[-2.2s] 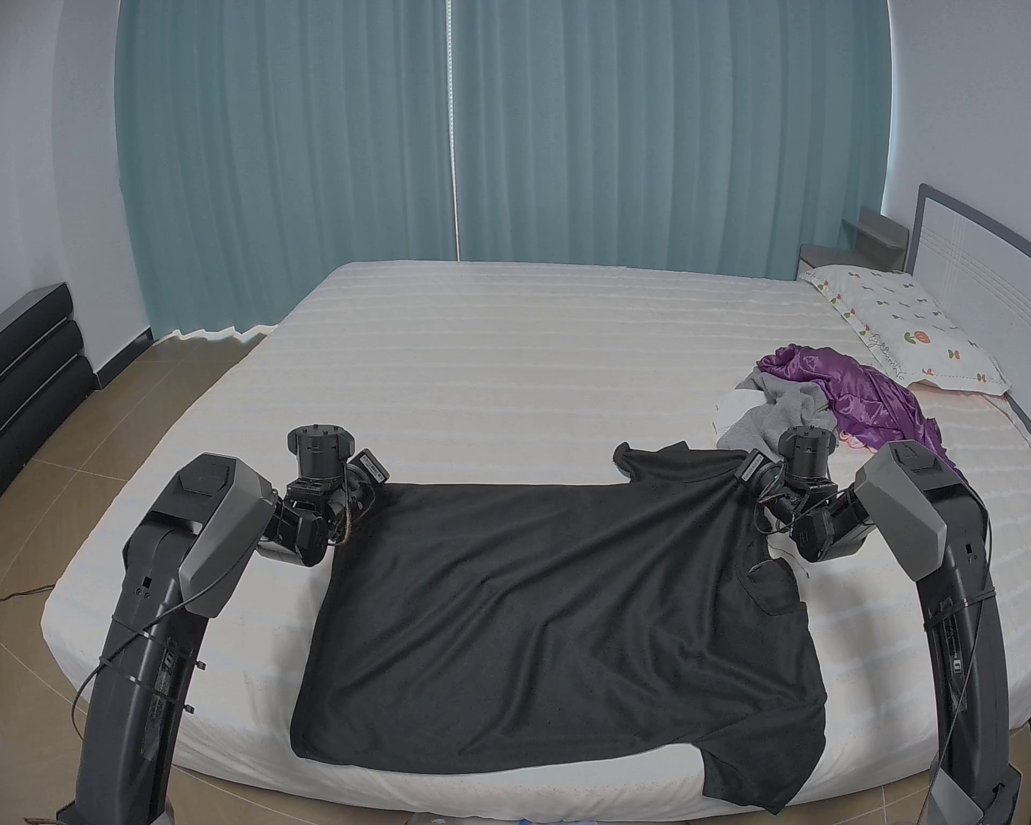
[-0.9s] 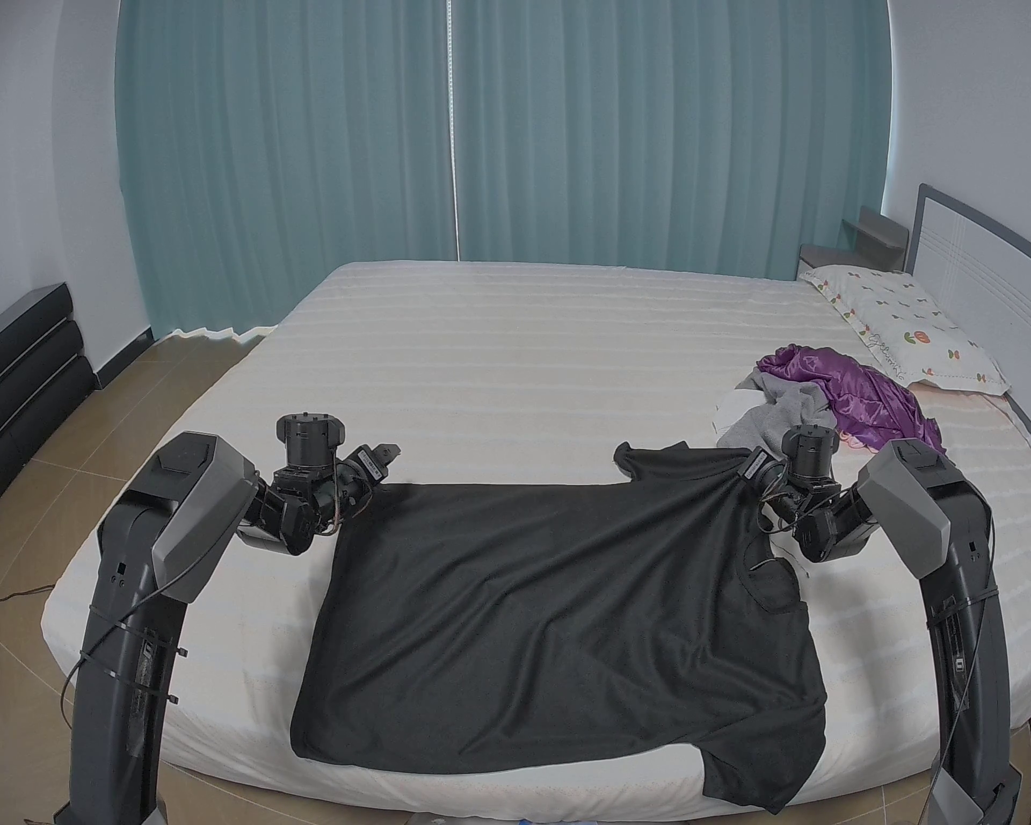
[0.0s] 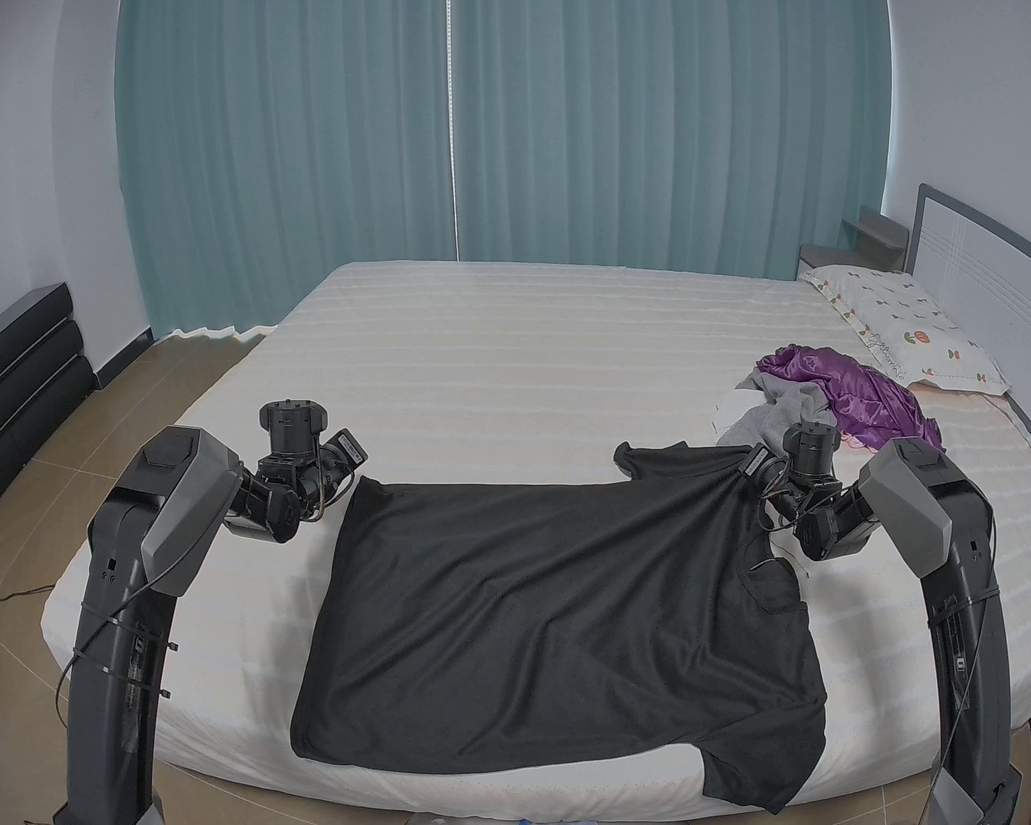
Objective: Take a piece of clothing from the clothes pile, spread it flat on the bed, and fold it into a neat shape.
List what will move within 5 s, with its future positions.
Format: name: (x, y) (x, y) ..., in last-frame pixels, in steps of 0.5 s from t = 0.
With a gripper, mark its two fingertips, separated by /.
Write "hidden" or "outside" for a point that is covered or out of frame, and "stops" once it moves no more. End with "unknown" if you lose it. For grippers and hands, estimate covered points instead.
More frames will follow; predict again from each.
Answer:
black T-shirt: (569, 622) (569, 622) (569, 622) (566, 616) (564, 602) (564, 595) (565, 604) (566, 605) (567, 606) (567, 595) (567, 581)
robot's left gripper: (345, 452)/(347, 450) (345, 487)/(389, 452) (366, 479)/(377, 471) (348, 457)/(351, 455) (336, 436)/(338, 434) (329, 431)/(331, 429) (334, 444)/(337, 442) (318, 469)/(360, 436) (299, 487)/(343, 448) (284, 567)/(333, 522) (293, 646)/(342, 597)
robot's right gripper: (756, 461)/(758, 462) (753, 463)/(756, 466) (752, 465)/(754, 467) (755, 461)/(758, 463) (756, 441)/(759, 443) (751, 425)/(753, 427) (739, 443)/(741, 445) (720, 444)/(760, 474) (744, 461)/(784, 496) (764, 546)/(806, 582) (769, 615)/(808, 652)

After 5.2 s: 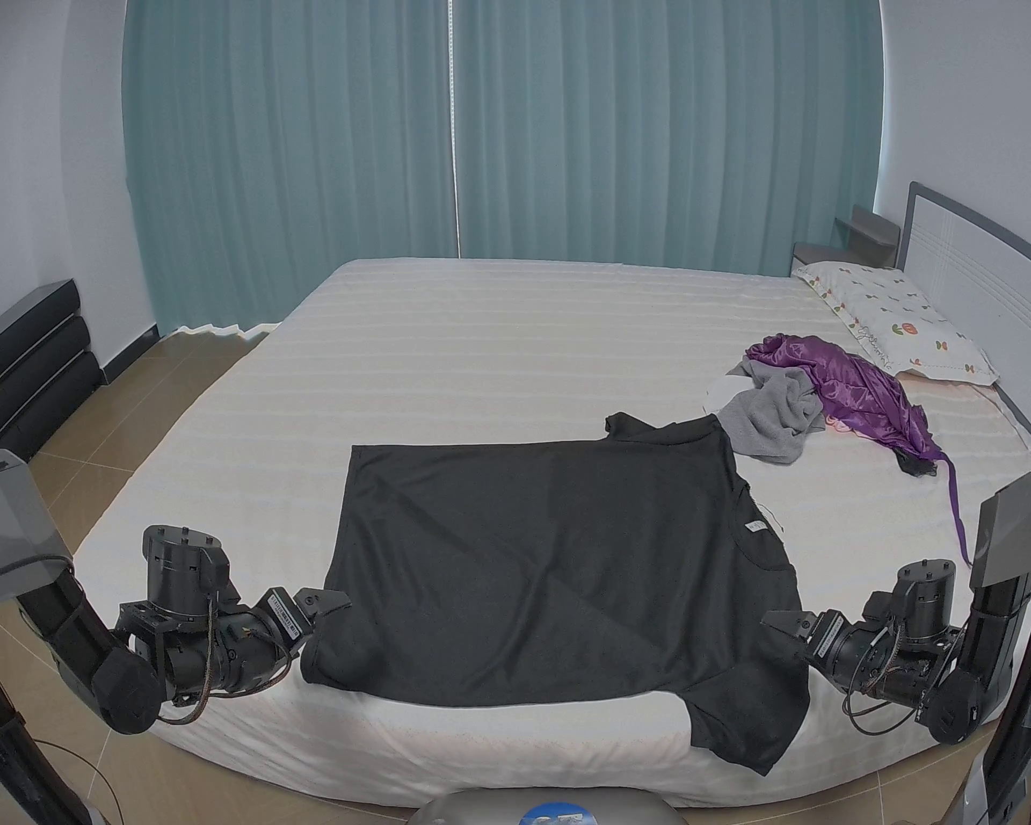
black T-shirt: (567, 575) (562, 566) (534, 568) (531, 573) (530, 574) (529, 575) (528, 575) (528, 575) (528, 575) (532, 582) (533, 590)
robot's left gripper: (294, 648)/(343, 598) (309, 647)/(356, 593) (296, 648)/(345, 594) (262, 671)/(312, 624) (248, 672)/(294, 628) (260, 667)/(263, 665) (252, 669)/(255, 668) (252, 670)/(255, 668) (252, 670)/(255, 668) (251, 678)/(254, 677) (251, 687)/(254, 685)
robot's right gripper: (768, 618)/(806, 656) (766, 623)/(805, 660) (767, 623)/(805, 660) (766, 627)/(804, 664) (766, 628)/(804, 665) (763, 633)/(803, 669) (749, 652)/(791, 685) (735, 680)/(769, 700) (758, 694)/(760, 695) (774, 711)/(777, 711) (777, 726)/(780, 726)

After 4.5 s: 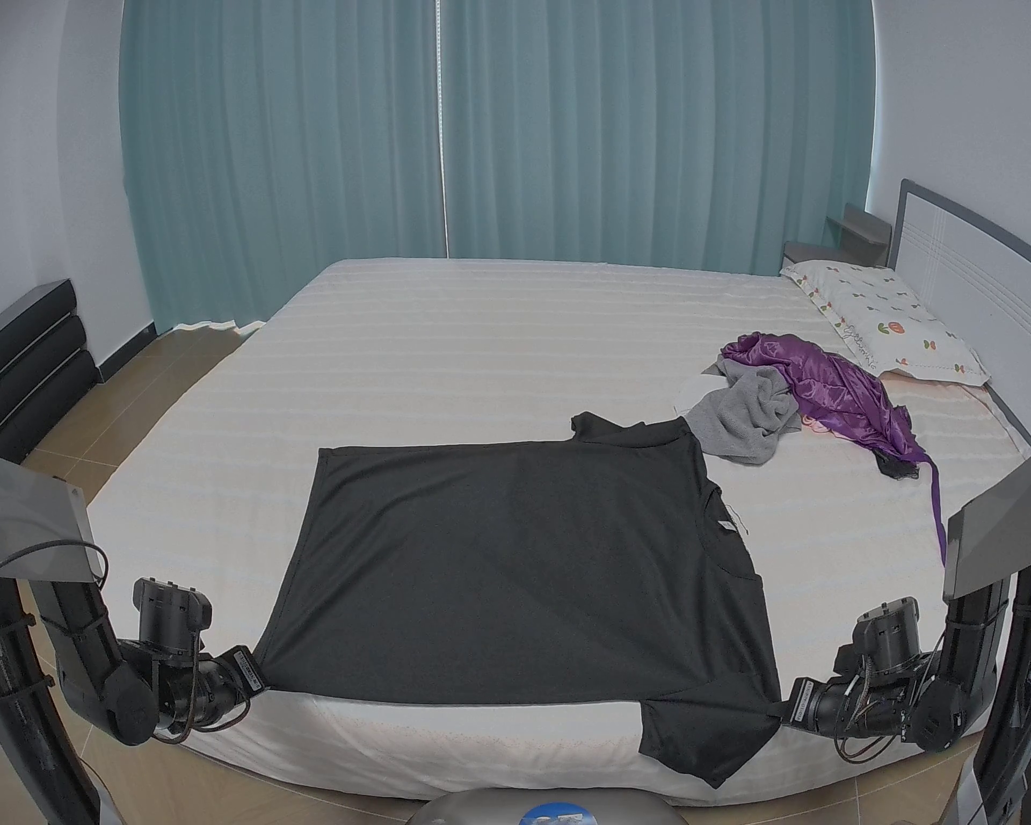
robot's left gripper: (251, 678)/(254, 677) (251, 687)/(254, 685) (251, 695)/(254, 693) (251, 696)/(255, 695) (238, 702)/(284, 682) (255, 694)/(312, 682) (262, 702)/(317, 694) (272, 693)/(308, 686) (271, 689)/(275, 688) (269, 668)/(272, 666) (274, 666)/(277, 665)
robot's right gripper: (774, 711)/(777, 711) (777, 726)/(780, 726) (777, 743)/(780, 744) (776, 727)/(779, 727) (775, 727)/(778, 727) (775, 722)/(778, 722) (775, 721)/(778, 721) (775, 721)/(778, 721) (774, 712)/(777, 712) (768, 655)/(771, 656) (736, 652)/(772, 666)

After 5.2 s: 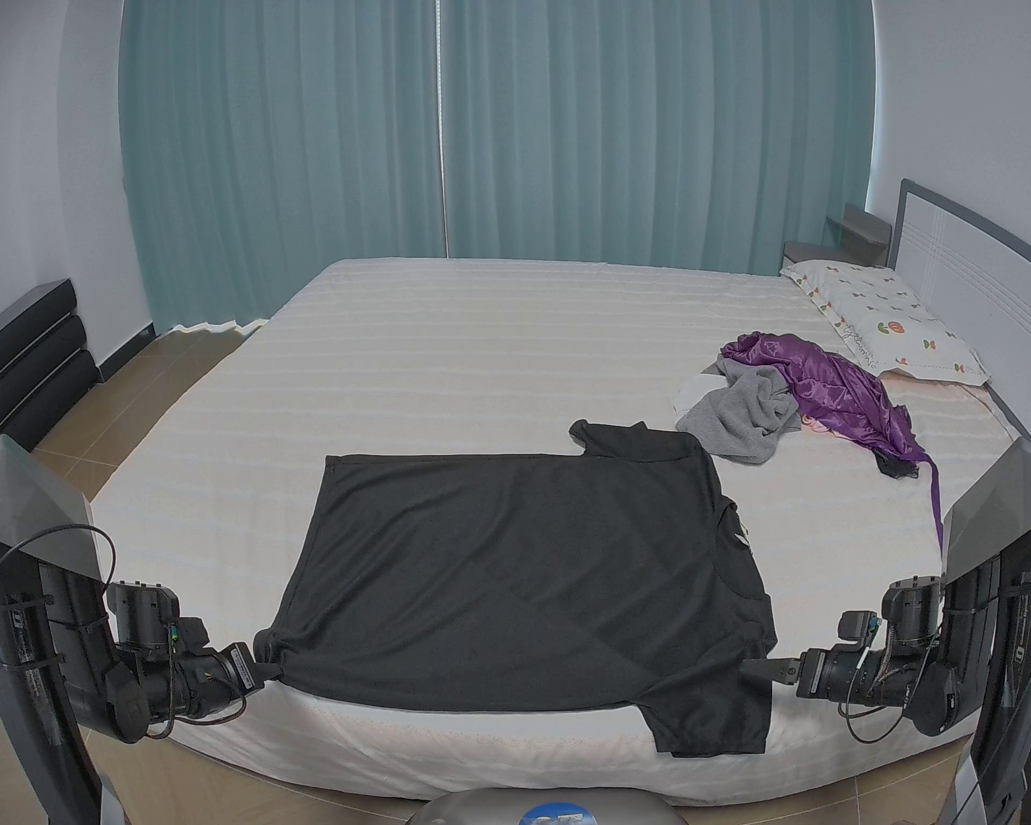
black T-shirt: (532, 585) (532, 585) (532, 585) (532, 586) (533, 590) (536, 593) (536, 604) (535, 619) (535, 624) (535, 623) (535, 598)
robot's left gripper: (275, 669)/(278, 668) (277, 672)/(279, 670) (277, 672)/(279, 671) (276, 674)/(279, 673) (271, 677)/(274, 676) (265, 682)/(269, 681) (262, 707)/(265, 707) (250, 718)/(254, 718) (253, 743)/(257, 744) (246, 721)/(250, 721) (242, 652)/(246, 651)
robot's right gripper: (746, 663)/(786, 670) (736, 687)/(776, 682) (753, 687)/(760, 686) (767, 683)/(769, 683) (776, 707)/(778, 707) (796, 729)/(798, 729) (807, 738)/(810, 737) (812, 755)/(814, 754) (818, 762)/(820, 761) (824, 725)/(826, 724) (823, 679)/(825, 679)

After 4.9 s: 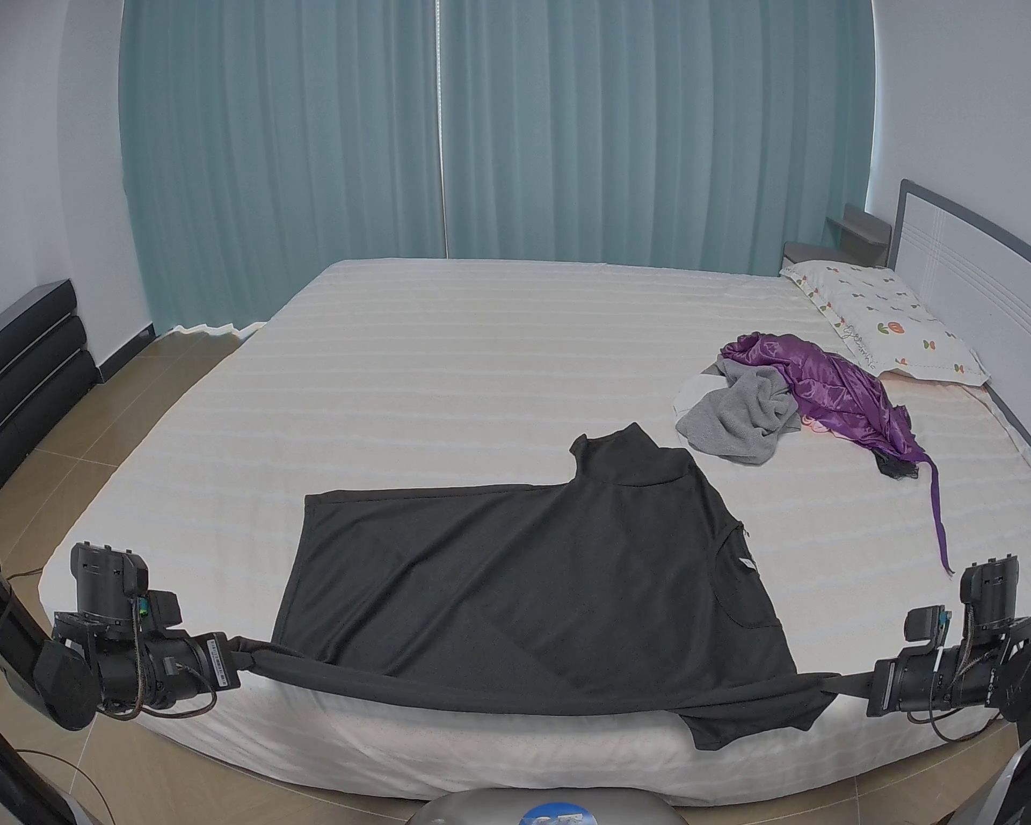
robot's left gripper: (244, 659)/(247, 658) (246, 638)/(249, 637) (256, 628)/(259, 627) (273, 616)/(277, 614) (280, 606)/(283, 604) (262, 609)/(266, 608) (251, 625)/(255, 623) (258, 611)/(261, 609) (279, 603)/(282, 601) (281, 613)/(312, 596) (263, 606)/(317, 570)
robot's right gripper: (825, 685)/(827, 684) (816, 647)/(818, 647) (808, 629)/(810, 629) (791, 610)/(793, 610) (775, 594)/(777, 595) (785, 605)/(787, 606) (799, 620)/(801, 620) (790, 595)/(792, 596) (769, 587)/(771, 588) (755, 595)/(759, 597) (752, 564)/(785, 596)

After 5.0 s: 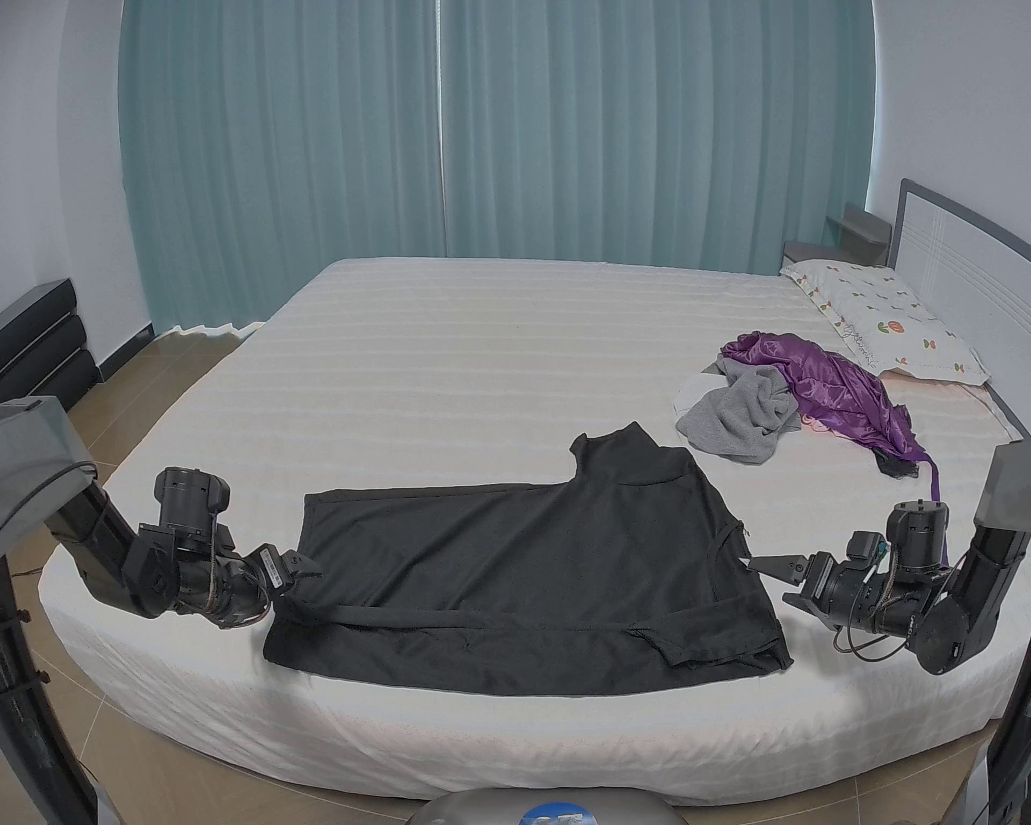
robot's left gripper: (263, 606)/(317, 570) (261, 614)/(309, 561) (293, 657)/(347, 611) (296, 629)/(346, 580) (288, 578)/(323, 518) (279, 593)/(321, 543) (286, 604)/(331, 558) (296, 599)/(319, 576) (289, 591)/(292, 589) (279, 590)/(281, 588) (263, 594)/(265, 591)
robot's right gripper: (752, 564)/(785, 596) (773, 562)/(794, 613) (765, 586)/(788, 636) (759, 593)/(783, 642) (758, 588)/(781, 635) (760, 595)/(783, 642) (760, 594)/(784, 641) (760, 595)/(784, 642) (763, 589)/(786, 636) (766, 584)/(788, 631) (746, 585)/(781, 613)

